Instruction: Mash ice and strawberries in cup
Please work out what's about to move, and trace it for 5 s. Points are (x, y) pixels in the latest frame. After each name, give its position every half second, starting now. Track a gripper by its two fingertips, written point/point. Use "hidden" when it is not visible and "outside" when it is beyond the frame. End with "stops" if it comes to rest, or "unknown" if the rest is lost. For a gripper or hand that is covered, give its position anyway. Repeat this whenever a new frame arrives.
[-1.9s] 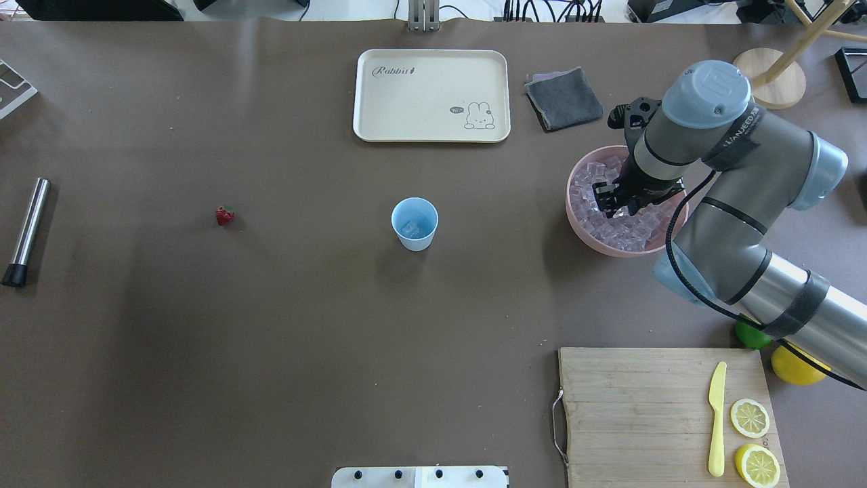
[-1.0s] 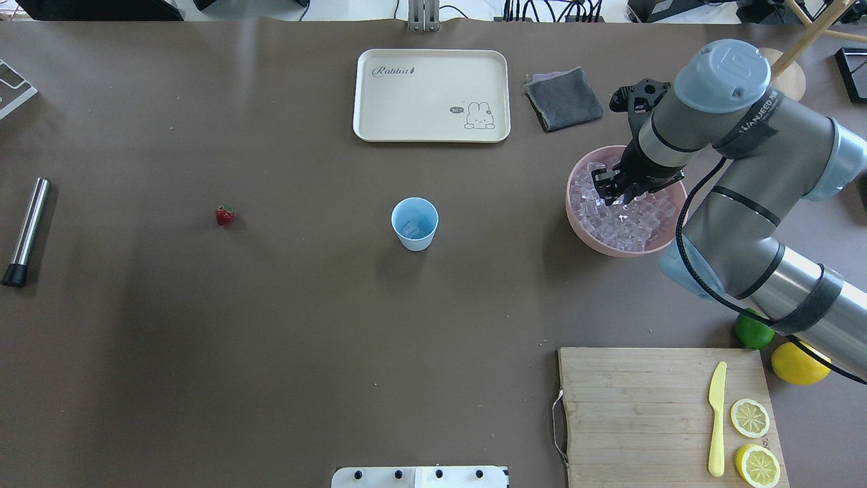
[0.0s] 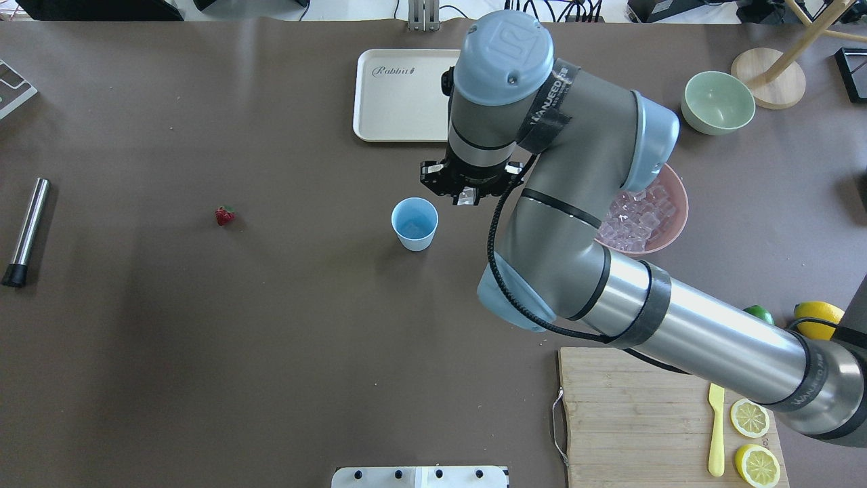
clear ice cube: (466, 198) hidden hidden hidden hidden hidden hidden (420, 225) stops
robot's left gripper: outside outside outside outside outside outside outside/(10, 146) (50, 138)/(88, 143) (172, 152)/(212, 160) (215, 169)/(255, 178) (210, 189)/(253, 199)
robot's right gripper: (460, 196)/(477, 197) (403, 201)/(419, 201) (409, 204)/(425, 205) (416, 208)/(431, 208) (415, 213)/(430, 213) (403, 212)/(436, 212) (434, 177)/(487, 178) (594, 126)/(649, 123) (774, 125)/(830, 114) outside outside

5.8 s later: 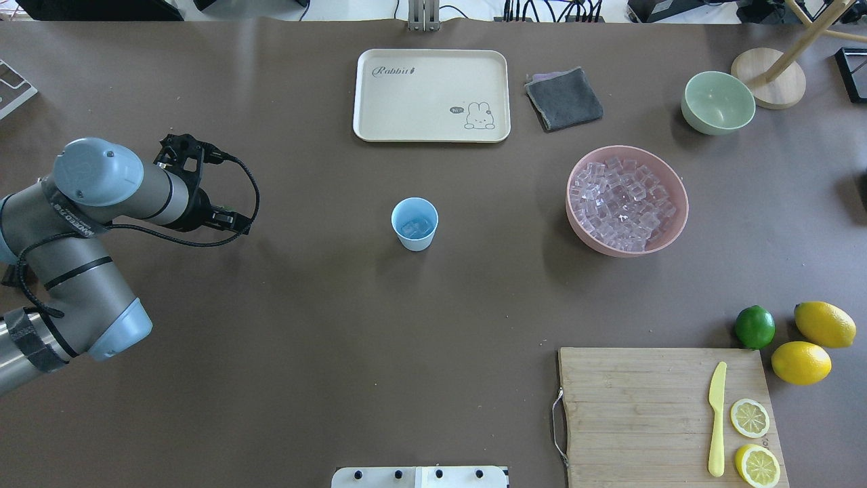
robot's left gripper: (207, 219)/(249, 230) (216, 223)/(250, 233) (215, 221)/(247, 230) (217, 220)/(244, 228) (224, 221)/(238, 224) (224, 210)/(238, 213) (289, 194)/(304, 198) (396, 218)/(412, 222) (417, 212)/(433, 216) (405, 214)/(421, 218) (407, 216)/(422, 220)

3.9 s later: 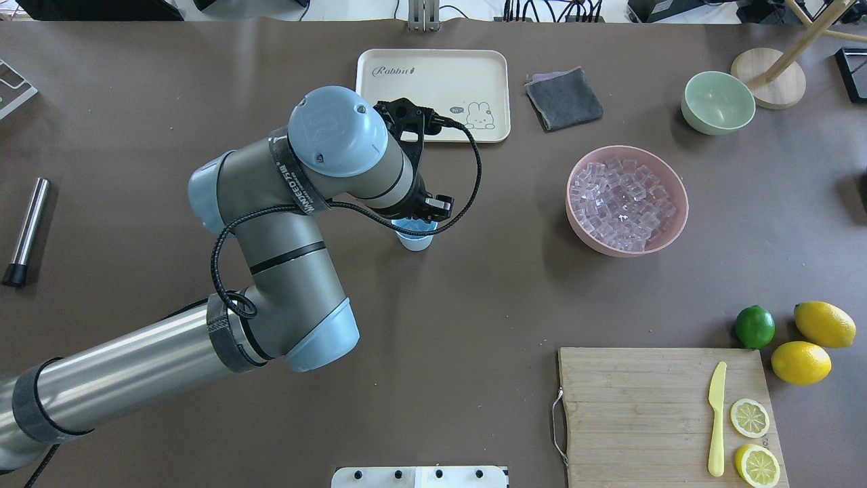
robot's left gripper: (418, 214)/(434, 218) (409, 212)/(424, 216) (405, 216)/(421, 220) (405, 213)/(434, 219) (341, 176)/(390, 186) (185, 116)/(235, 124) (54, 85)/(105, 93) outside/(50, 133) (2, 164)/(52, 168) (7, 191)/(56, 194) (12, 201)/(56, 203)

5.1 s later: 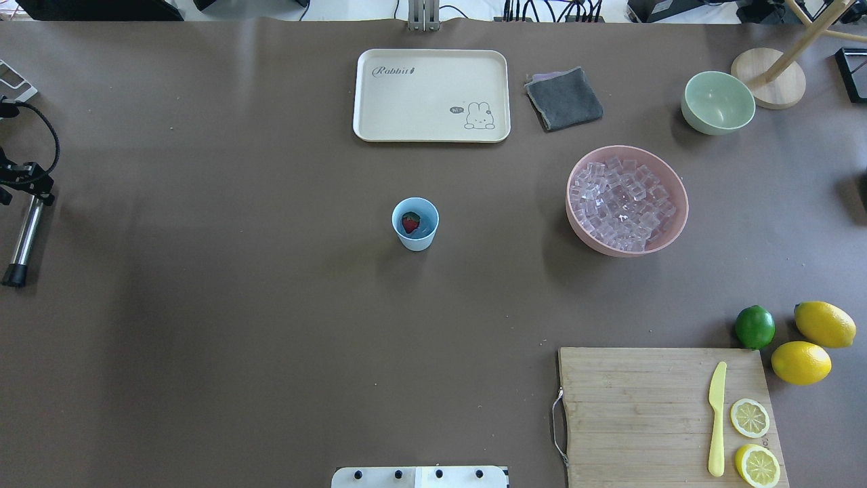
steel muddler with black tip: (28, 233) (29, 233) (35, 218) (52, 175) (100, 135) (193, 100) (266, 95) (333, 100) (383, 110) (388, 138) (393, 164)
robot's left gripper: (15, 202)/(56, 204) (29, 206)/(54, 207) (40, 204)/(54, 204) (53, 160)/(67, 160) (88, 85)/(103, 83) (197, 51)/(213, 48) (291, 41)/(308, 36) (353, 64)/(371, 60) (362, 74)/(381, 70) (363, 105)/(381, 103) (380, 142)/(399, 141)

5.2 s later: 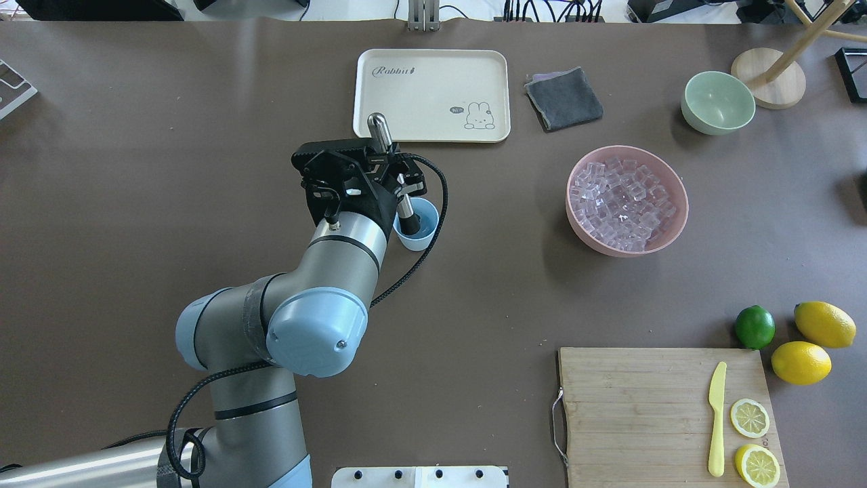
steel muddler with black tip: (394, 174) (402, 178) (405, 176) (400, 172) (401, 169) (406, 158) (406, 158) (402, 170) (399, 148) (347, 112) (227, 133)
robot's left gripper: (381, 149)/(399, 147) (388, 156)/(406, 155) (394, 152)/(412, 151) (387, 148)/(405, 146) (392, 149)/(410, 148) (401, 125)/(419, 124) (398, 136)/(416, 135) (393, 146)/(410, 145) (396, 128)/(414, 127) (336, 71)/(354, 71) (221, 68)/(237, 67)

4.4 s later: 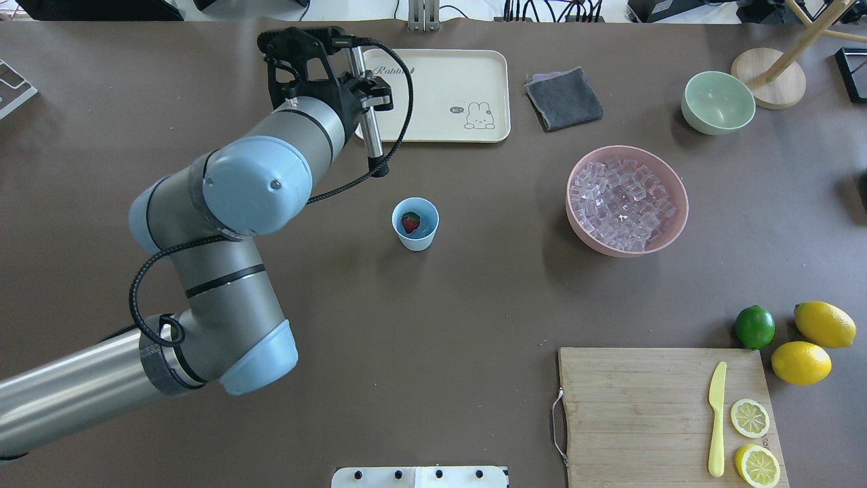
steel muddler with black tip: (367, 108) (248, 129) (128, 150) (36, 173) (27, 203) (20, 229) (25, 239) stops
robot's left gripper: (354, 79)/(372, 78) (246, 65)/(263, 64) (106, 100)/(122, 100) (23, 144)/(39, 144) (19, 170)/(34, 169) (21, 202)/(36, 202) (7, 201)/(47, 201) outside/(50, 110) outside outside outside

